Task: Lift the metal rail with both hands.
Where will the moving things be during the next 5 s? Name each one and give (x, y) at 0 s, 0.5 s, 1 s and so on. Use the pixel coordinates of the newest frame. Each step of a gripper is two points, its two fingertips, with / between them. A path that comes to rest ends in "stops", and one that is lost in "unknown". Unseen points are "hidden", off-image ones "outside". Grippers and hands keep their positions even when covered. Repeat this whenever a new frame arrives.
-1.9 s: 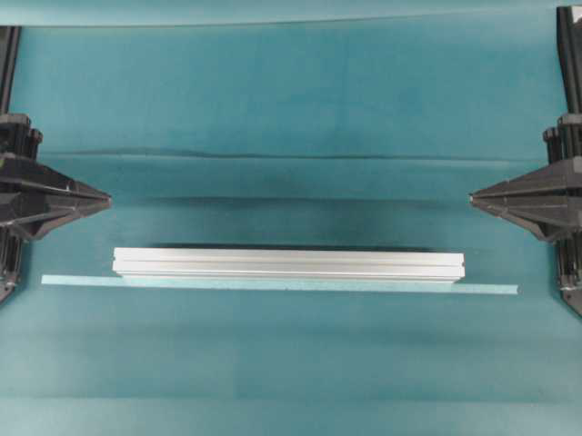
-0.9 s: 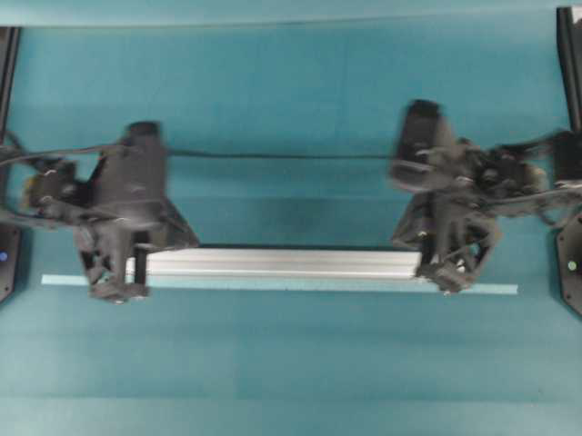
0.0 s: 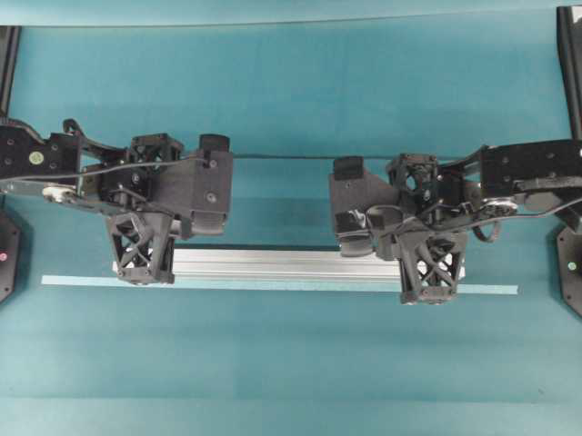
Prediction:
silver metal rail: (288, 264) (288, 264) (288, 264) (288, 264) (288, 264) (288, 264) (288, 264) (288, 264) (288, 264) (288, 258) (288, 246)
robot's left gripper: (214, 233)/(213, 234) (210, 209)/(202, 270) (213, 217)/(205, 277) (213, 228)/(207, 286) (218, 232)/(211, 289) (214, 237)/(208, 292) (216, 238)/(210, 292) (212, 258)/(210, 279) (210, 258)/(207, 278) (213, 252)/(210, 273) (204, 239)/(202, 262)
robot's right gripper: (377, 260)/(376, 254) (370, 283)/(366, 224) (370, 280)/(368, 223) (367, 284)/(366, 229) (368, 291)/(368, 237) (369, 301)/(369, 248) (367, 301)/(368, 248) (369, 286)/(369, 263) (369, 286)/(369, 263) (371, 284)/(371, 260) (375, 268)/(375, 243)

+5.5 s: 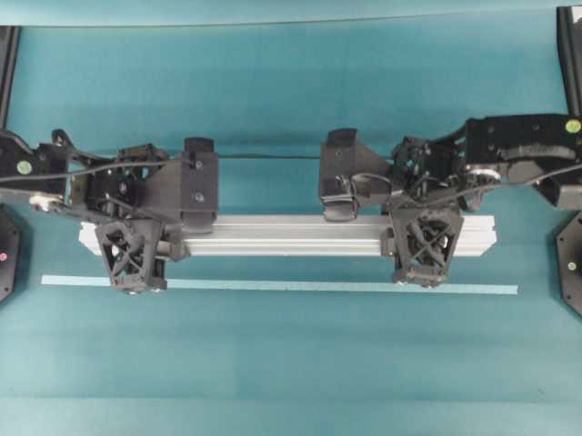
silver metal rail: (287, 235) (287, 216) (286, 196) (289, 177) (289, 159) (287, 153) (287, 153) (282, 183) (285, 218) (287, 238) (287, 252)
robot's left gripper: (205, 227)/(203, 250) (202, 209)/(200, 234) (196, 187)/(195, 215) (196, 166)/(195, 197) (188, 151)/(188, 183) (187, 147)/(188, 179) (187, 149)/(187, 181) (193, 179)/(193, 208) (207, 213)/(206, 238) (219, 234)/(218, 257) (213, 244)/(212, 265)
robot's right gripper: (381, 259)/(382, 233) (385, 243)/(384, 214) (393, 225)/(393, 195) (411, 210)/(411, 177) (412, 194)/(414, 159) (413, 187)/(415, 152) (411, 188)/(413, 153) (389, 215)/(391, 184) (379, 241)/(381, 214) (369, 257)/(372, 232) (365, 273)/(367, 249)

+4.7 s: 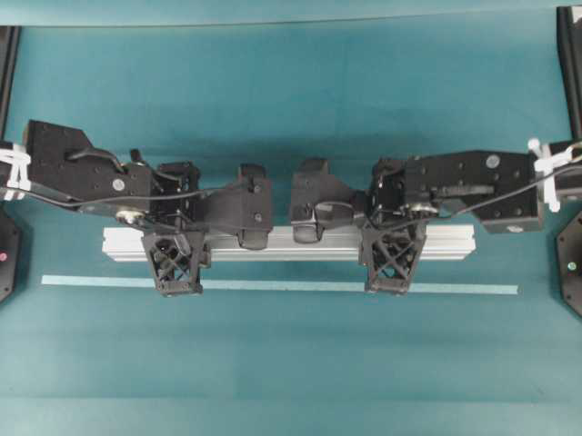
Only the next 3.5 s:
silver metal rail: (288, 243) (286, 256) (289, 266) stops
robot's left gripper: (219, 238)/(218, 260) (215, 246)/(214, 267) (219, 257)/(217, 278) (220, 255)/(218, 275) (219, 258)/(217, 279) (222, 259)/(220, 279) (224, 243)/(220, 297) (228, 226)/(225, 284)
robot's right gripper: (367, 265)/(369, 241) (365, 279)/(367, 255) (366, 287)/(368, 263) (366, 283)/(368, 260) (365, 285)/(367, 261) (365, 284)/(368, 261) (364, 296)/(370, 245) (353, 286)/(359, 230)

